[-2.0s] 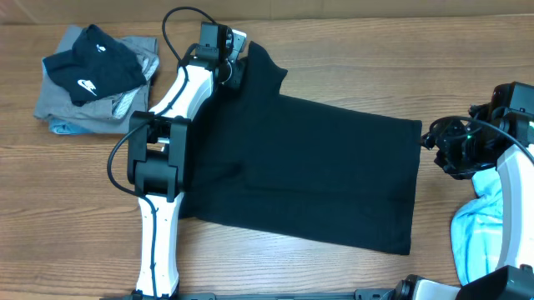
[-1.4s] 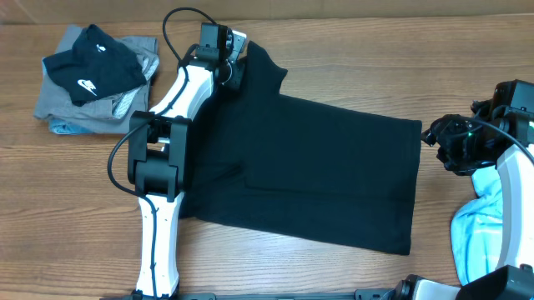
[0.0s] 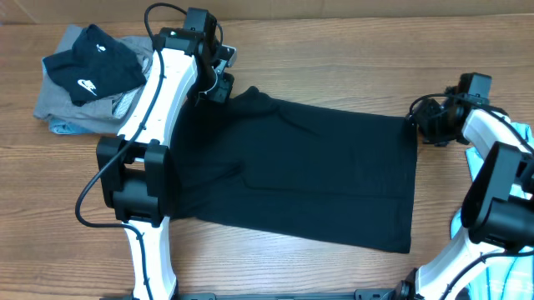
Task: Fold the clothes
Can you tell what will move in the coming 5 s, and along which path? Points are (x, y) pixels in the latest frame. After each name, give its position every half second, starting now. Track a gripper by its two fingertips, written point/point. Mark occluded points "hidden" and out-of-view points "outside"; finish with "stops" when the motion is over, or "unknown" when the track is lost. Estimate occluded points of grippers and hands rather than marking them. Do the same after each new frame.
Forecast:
black t-shirt: (290, 168) (291, 168) (292, 168) (292, 167) (292, 167) (284, 173) (275, 182) (273, 187) (271, 190) (269, 189) (267, 188)
robot's left gripper: (214, 98)/(223, 100) (211, 86)/(230, 91) (220, 86)/(244, 92) (242, 97)/(242, 97) (238, 87)/(238, 87) (223, 91)/(223, 91) (213, 127)/(213, 127) (208, 166)/(208, 166) (199, 175)/(207, 176) (202, 168)/(210, 169) (192, 136)/(209, 141)
robot's right gripper: (407, 117)/(421, 130) (407, 127)/(408, 127) (419, 124)/(419, 124) (417, 127)/(418, 127) (420, 128)/(420, 128) (417, 144)/(417, 144) (413, 177)/(413, 177) (408, 197)/(408, 198) (401, 191)/(423, 211) (398, 202)/(421, 226) (398, 211)/(398, 212)

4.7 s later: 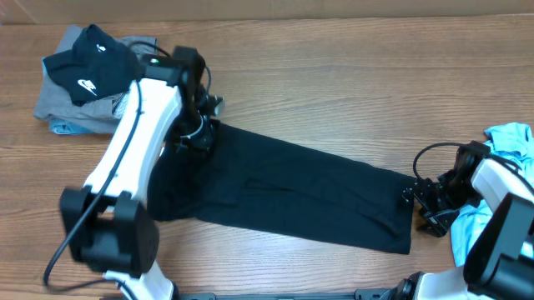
black t-shirt: (268, 189) (269, 186) (276, 182) (281, 178) (278, 178) (278, 178) (278, 178) (281, 180) (284, 187) (269, 175) (311, 189)
robot's left gripper: (200, 152)/(210, 154) (189, 140)/(205, 144) (184, 141)/(200, 145) (184, 141)/(200, 145) (183, 140)/(202, 145) (175, 150)/(215, 154) (188, 174)/(217, 175) (212, 175)/(232, 178) (218, 196)/(218, 196) (237, 154)/(238, 154) (313, 176)/(320, 179)
robot's right gripper: (396, 205)/(417, 228) (401, 211)/(401, 211) (423, 177)/(423, 177) (343, 168)/(343, 168) (317, 174)/(333, 181) (342, 169)/(358, 176) (341, 170)/(358, 177) (341, 170)/(358, 177) (342, 170)/(358, 177) (350, 167)/(369, 176) (383, 164)/(400, 178)

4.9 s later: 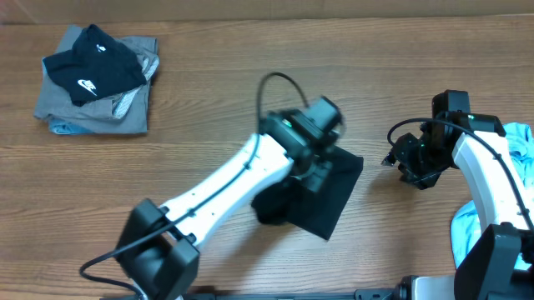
black t-shirt: (310, 189) (315, 189) (314, 189) (313, 189) (313, 189) (314, 188) (311, 185) (314, 185) (315, 186) (331, 193) (280, 153)
robot's left gripper: (305, 176)/(307, 177) (294, 178)/(331, 201) (251, 147)/(287, 162) (278, 188)/(284, 190) (342, 158)/(353, 165) (334, 163)/(346, 169) (261, 142)/(291, 150) (257, 157)/(286, 167) (278, 163)/(305, 176) (311, 182)/(314, 183) (280, 147)/(281, 147)
robot's right gripper: (383, 164)/(401, 178) (382, 166)/(400, 179) (376, 168)/(394, 180) (379, 165)/(397, 177) (389, 163)/(406, 176) (381, 155)/(397, 167) (328, 168)/(345, 171) (344, 183)/(346, 184) (346, 183)/(348, 184) (348, 185)/(349, 185) (354, 157)/(383, 171)

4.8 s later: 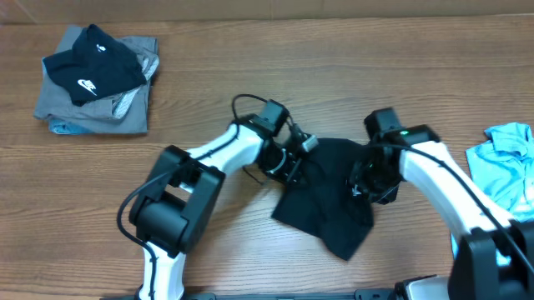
black t-shirt: (330, 193) (206, 92) (127, 56) (102, 68) stops
robot's left gripper: (305, 181)/(305, 181) (206, 59)/(207, 59) (55, 65)/(79, 53) (57, 75)/(90, 60) (175, 119)/(226, 148) (194, 113)/(245, 145) (193, 112)/(244, 145) (193, 112)/(244, 144) (193, 112)/(244, 144) (193, 112)/(244, 144) (175, 71)/(232, 99)
robot's right gripper: (348, 188)/(367, 197) (358, 155)/(387, 169) (357, 160)/(386, 174) (363, 130)/(391, 142) (374, 144)/(417, 150) (371, 145)/(415, 152) (412, 149)/(463, 147) (379, 167)/(420, 165) (370, 174)/(410, 173) stops

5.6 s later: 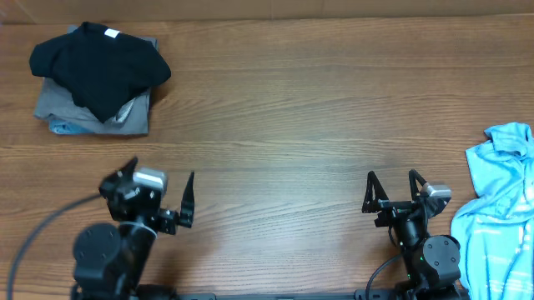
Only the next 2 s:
robot's left gripper: (136, 156)/(189, 168) (156, 175)/(201, 185) stops

